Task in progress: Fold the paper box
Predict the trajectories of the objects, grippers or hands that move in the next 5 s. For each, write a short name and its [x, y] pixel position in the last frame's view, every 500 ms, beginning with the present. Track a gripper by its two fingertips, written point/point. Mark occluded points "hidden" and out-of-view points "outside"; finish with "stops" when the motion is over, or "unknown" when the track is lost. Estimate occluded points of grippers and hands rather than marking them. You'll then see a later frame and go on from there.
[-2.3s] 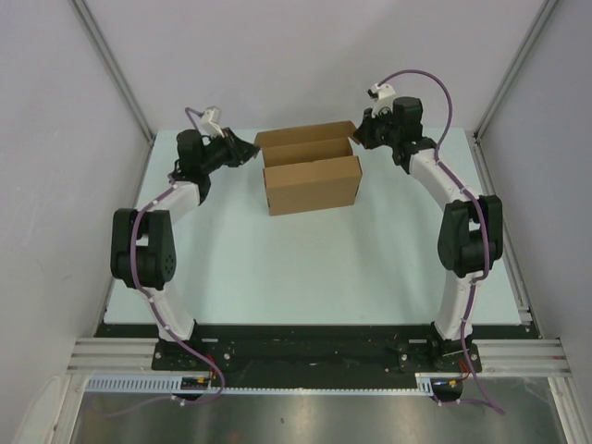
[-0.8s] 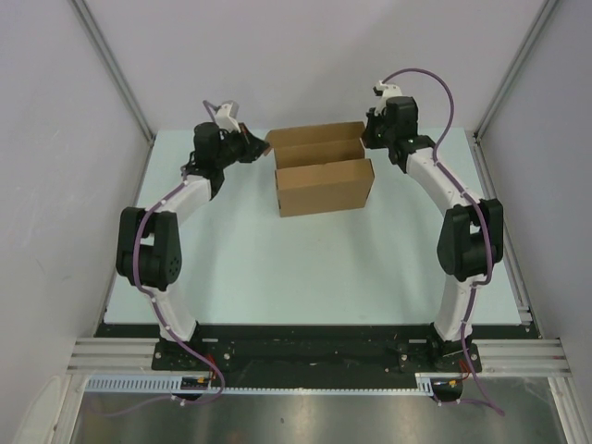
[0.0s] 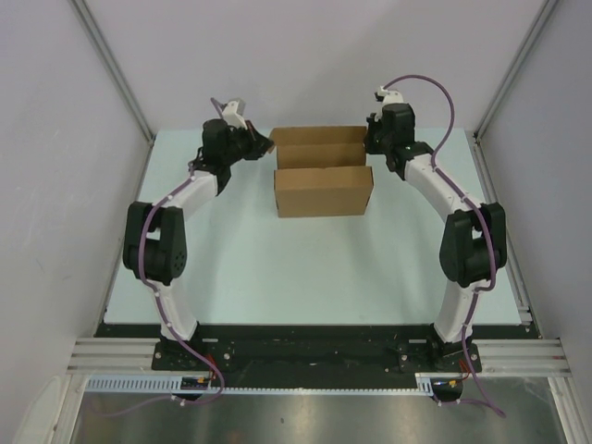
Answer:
brown cardboard box: [323, 171] [323, 179] [324, 186] [341, 190] [349, 187] [351, 185] [364, 189] [378, 205] [384, 226] [390, 246] [391, 255]
robot's left gripper: [274, 142]/[274, 142] [275, 153]/[275, 153] [275, 157]/[275, 157] [286, 164]/[286, 164] [290, 167]/[290, 167] [291, 166]/[291, 166] [305, 169]/[305, 169] [327, 195]/[327, 195] [342, 234]/[342, 234] [337, 261]/[341, 268] [307, 238]/[316, 249]
robot's right gripper: [364, 141]/[364, 141] [365, 151]/[365, 151] [363, 154]/[366, 154] [353, 149]/[384, 150] [359, 146]/[392, 147] [387, 175]/[388, 175] [395, 233]/[395, 233] [397, 227]/[397, 227] [422, 199]/[422, 199] [424, 205]/[424, 205] [405, 237]/[405, 237]

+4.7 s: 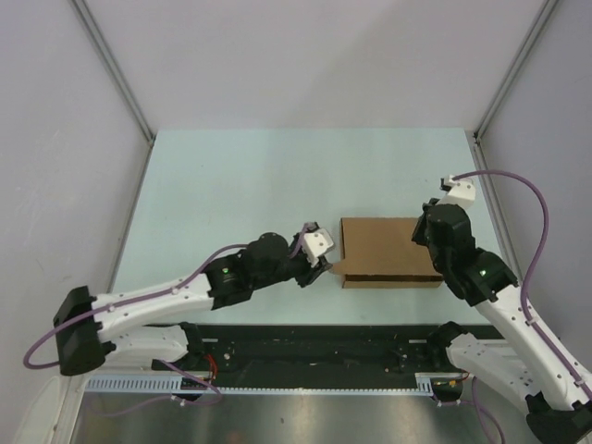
brown cardboard box: [391, 253] [391, 256] [389, 258] [376, 255] [363, 252] [350, 249] [338, 245] [326, 242] [322, 238] [319, 235] [316, 232]
robot's left gripper: [325, 253]/[331, 263] [320, 239]/[329, 249] [336, 232]/[348, 239] [317, 225]/[344, 234] [326, 236]/[350, 245] [303, 230]/[326, 234] [270, 216]/[295, 219] [310, 194]/[327, 201] [324, 214]/[339, 223] [323, 216]/[338, 225] [309, 206]/[324, 213]
robot's right gripper: [421, 218]/[421, 218] [394, 255]/[394, 255] [398, 237]/[415, 243] [414, 234]/[444, 248] [414, 238]/[439, 254] [366, 230]/[387, 242] [348, 224]/[370, 236] [366, 217]/[391, 225] [362, 264]/[388, 260] [365, 270]/[395, 267] [379, 259]/[396, 272]

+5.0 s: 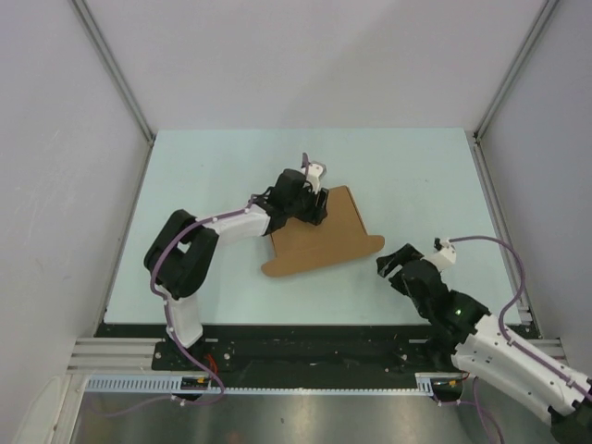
brown cardboard box: [316, 232] [315, 231] [313, 229] [313, 229] [311, 228] [305, 228] [300, 228] stops
robot's left gripper: [310, 207]/[325, 214] [307, 205]/[323, 212] [303, 204]/[318, 210] [303, 204]/[318, 210] [300, 204]/[316, 209] [298, 204]/[313, 208] [295, 203]/[311, 207] [293, 205]/[309, 209] [287, 207]/[304, 211] [275, 204]/[292, 206] [257, 204]/[275, 204]
robot's right gripper: [379, 260]/[397, 273] [379, 248]/[383, 262] [380, 229]/[381, 237] [375, 230]/[376, 236] [371, 229]/[371, 230] [363, 234]/[363, 234] [363, 223]/[362, 238] [358, 236]/[380, 241] [358, 255]/[384, 239] [351, 258]/[367, 236] [350, 250]/[381, 243]

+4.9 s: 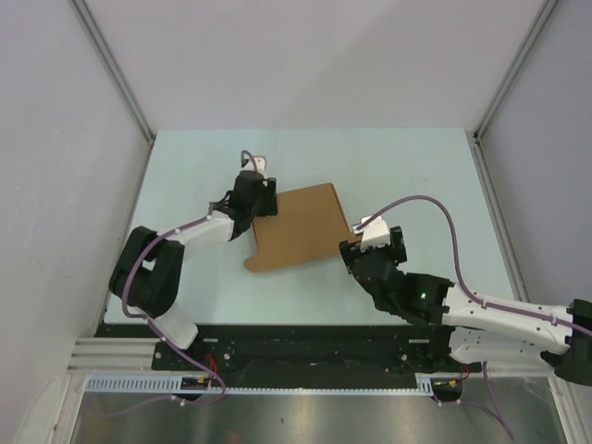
brown cardboard box: [300, 228] [303, 228] [308, 223] [309, 219] [306, 225] [305, 228] [305, 228] [312, 201] [322, 163] [326, 148] [327, 145]
robot's left gripper: [256, 202]/[274, 202] [268, 200]/[284, 201] [275, 195]/[290, 196] [286, 185]/[299, 187] [261, 200]/[276, 200] [244, 241]/[255, 237] [256, 286]/[260, 283] [269, 231]/[272, 227] [277, 188]/[280, 184] [283, 189]/[287, 186] [271, 200]/[275, 197]
robot's right gripper: [353, 245]/[384, 235] [355, 269]/[376, 268] [351, 271]/[369, 270] [346, 266]/[358, 263] [341, 274]/[350, 271] [343, 280]/[350, 278] [335, 272]/[340, 271] [332, 227]/[337, 227] [331, 199]/[335, 201] [343, 179]/[347, 181] [348, 190]/[356, 193]

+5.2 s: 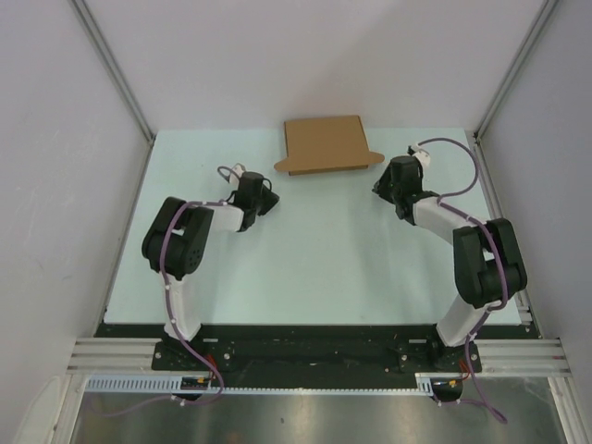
brown cardboard box: [327, 145] [327, 145] [327, 145] [326, 145] [323, 144] [318, 142] [314, 142] stops
robot's left gripper: [272, 200]/[276, 197] [260, 182]/[266, 178] [259, 177]/[267, 172] [259, 174]/[267, 169] [259, 177]/[266, 172] [250, 174]/[258, 168] [249, 174]/[257, 168] [239, 170]/[251, 165] [243, 145]/[261, 150] [255, 146]/[268, 157] [256, 157]/[267, 168]
robot's right gripper: [376, 185]/[385, 190] [376, 177]/[393, 176] [374, 169]/[388, 162] [379, 163]/[384, 161] [373, 165]/[375, 164] [367, 169]/[367, 169] [358, 160]/[358, 160] [358, 164]/[358, 164] [358, 163]/[358, 163] [357, 166]/[357, 166] [357, 169]/[357, 169]

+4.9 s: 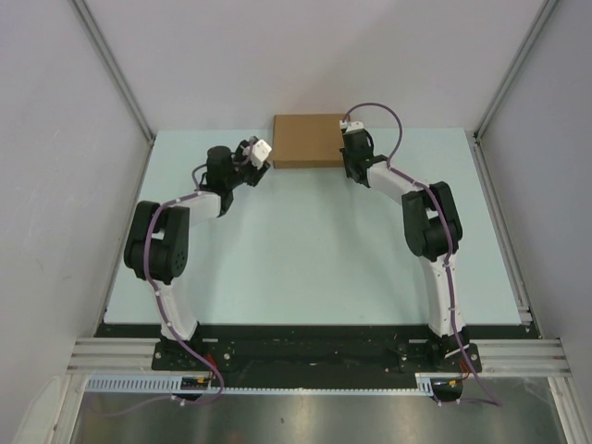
robot's left gripper: [254, 154]/[266, 166] [260, 158]/[270, 169] [267, 158]/[267, 158] [269, 161]/[269, 161] [272, 157]/[272, 157] [273, 155]/[273, 155] [274, 150]/[274, 150] [274, 150]/[274, 150] [273, 151]/[273, 151] stops
robot's right gripper: [357, 168]/[357, 168] [357, 169]/[357, 169] [356, 169]/[356, 169] [356, 168]/[356, 168] [355, 167]/[355, 167] [354, 169]/[354, 169] [352, 169]/[352, 169] [352, 169]/[352, 169] [347, 169]/[353, 169] [342, 174]/[354, 173] [358, 146]/[370, 147]

